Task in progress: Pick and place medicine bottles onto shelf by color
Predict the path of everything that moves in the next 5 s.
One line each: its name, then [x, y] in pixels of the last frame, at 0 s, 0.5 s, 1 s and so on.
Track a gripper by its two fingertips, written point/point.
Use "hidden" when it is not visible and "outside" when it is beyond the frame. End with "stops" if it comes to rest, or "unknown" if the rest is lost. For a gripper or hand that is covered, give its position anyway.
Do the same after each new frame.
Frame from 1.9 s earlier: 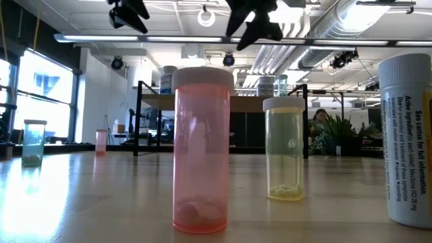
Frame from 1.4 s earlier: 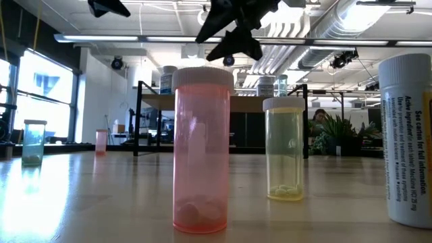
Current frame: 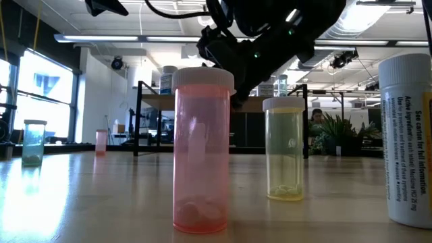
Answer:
small white bottle: [196, 144] [196, 144] [196, 144] [196, 142] [200, 103] [214, 47] [233, 53] [236, 74] [236, 87] stops
robot's left gripper: [128, 15]/outside [128, 15]/outside [128, 15]/outside [128, 15]/outside [128, 15]/outside [132, 20]/[132, 7] [149, 22]/[153, 11] [148, 28]/[154, 19] [147, 28]/[154, 20] [145, 31]/[152, 22] [133, 40]/[140, 26]
robot's right gripper: [183, 115]/[190, 121] [191, 126]/[198, 131] [193, 134]/[199, 138] [192, 132]/[196, 135] [187, 94]/[193, 99] [210, 33]/[215, 39] [233, 45]/[237, 48] [232, 78]/[236, 79] [230, 86]/[235, 87] [230, 82]/[237, 84] [227, 64]/[235, 66]

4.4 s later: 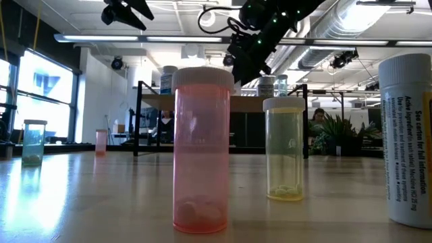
teal pill bottle: [33, 143] [33, 143] [33, 143] [33, 143] [33, 143] [33, 143] [33, 143] [33, 143] [33, 143] [41, 137] [83, 108]
robot's left gripper: [146, 30]/[153, 21] [136, 38]/[145, 25] [114, 56]/[118, 40] [74, 78]/[79, 60] [40, 93]/[48, 78] [36, 109]/[48, 100] [31, 127]/[46, 127] [35, 134]/[44, 137] [32, 135]/[38, 137] [27, 136]/[30, 137] [85, 107]/[87, 105]
robot's right gripper: [229, 85]/[236, 87] [228, 68]/[236, 71] [224, 49]/[233, 54] [221, 42]/[231, 48] [217, 38]/[227, 45] stops

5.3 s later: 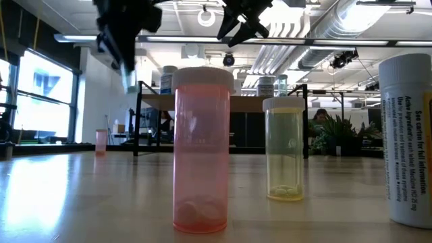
teal pill bottle: [128, 76] [163, 36] [157, 56] [162, 77] [160, 83] [159, 85] stops
robot's left gripper: [128, 75]/[131, 72] [161, 34]/[164, 31] [155, 54]/[159, 54] [161, 77]/[165, 76] [160, 83]/[164, 83] [157, 84]/[161, 83] [157, 88]/[161, 87] stops
robot's right gripper: [219, 39]/[229, 46] [222, 43]/[232, 49] [227, 48]/[237, 54] [231, 52]/[241, 56] stops

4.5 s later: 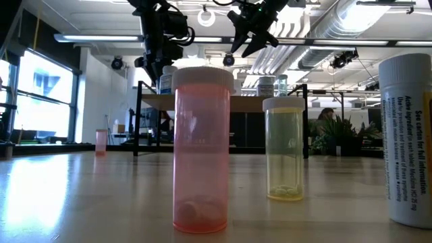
robot's left gripper: [158, 88]/[162, 87] [157, 88]/[163, 87] [160, 74]/[166, 73] [154, 63]/[160, 61] [158, 51]/[162, 44] [154, 33]/[154, 21] [147, 17]/outside [142, 9]/outside stops
robot's right gripper: [232, 53]/[242, 57] [232, 53]/[242, 57] [231, 53]/[241, 58] [230, 51]/[240, 59] [236, 52]/[247, 62] [253, 44]/[269, 58] [304, 6]/[327, 31] outside/[356, 3] outside/[388, 47] [392, 51]/[373, 84] [407, 86]/[382, 110]

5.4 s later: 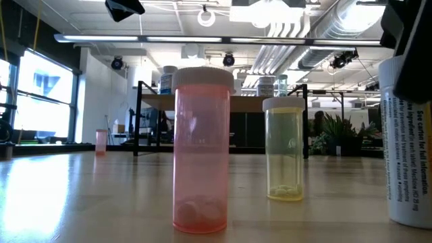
white tube with yellow label: [410, 140] [407, 141] [358, 40] [285, 11] [256, 30] [237, 41] [242, 41] [252, 51] [256, 69] [257, 77] [259, 84]
robot's left gripper: [144, 12]/outside [144, 12]/outside [140, 15]/outside [141, 17]/outside [151, 33]/[150, 20] [155, 42]/[157, 34] [154, 48]/[158, 42] [152, 49]/[157, 43] stops
robot's right gripper: [403, 102]/[389, 118] [391, 103]/[389, 112] [354, 9]/[357, 24] outside/[288, 3] [249, 24]/[252, 28] [234, 34]/[237, 37] [243, 31]/[246, 33] [253, 43]/[255, 46] [252, 65]/[254, 67] [255, 79]/[257, 80] [256, 79]/[259, 81]

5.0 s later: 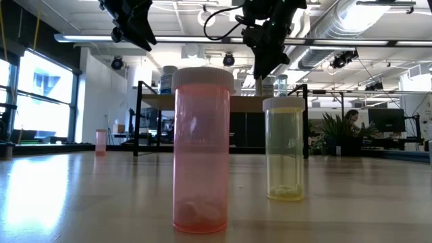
pink pill bottle: [101, 142] [101, 142] [101, 142] [101, 142] [101, 142] [101, 142] [101, 142] [101, 142] [100, 142] [100, 139] [101, 124]
robot's left gripper: [151, 50]/[156, 45] [151, 50]/[155, 45] [144, 55]/[150, 50] [107, 68]/[114, 64] [97, 94]/[98, 92] [103, 109]/[97, 113] [98, 121]/[94, 125] [103, 133]/[100, 136] [105, 136]/[103, 138] [102, 136]/[100, 137] [103, 114]/[103, 114]
robot's right gripper: [256, 79]/[259, 81] [253, 76]/[258, 80] [249, 61]/[254, 64] [254, 56]/[260, 59] [257, 58]/[262, 61] stops

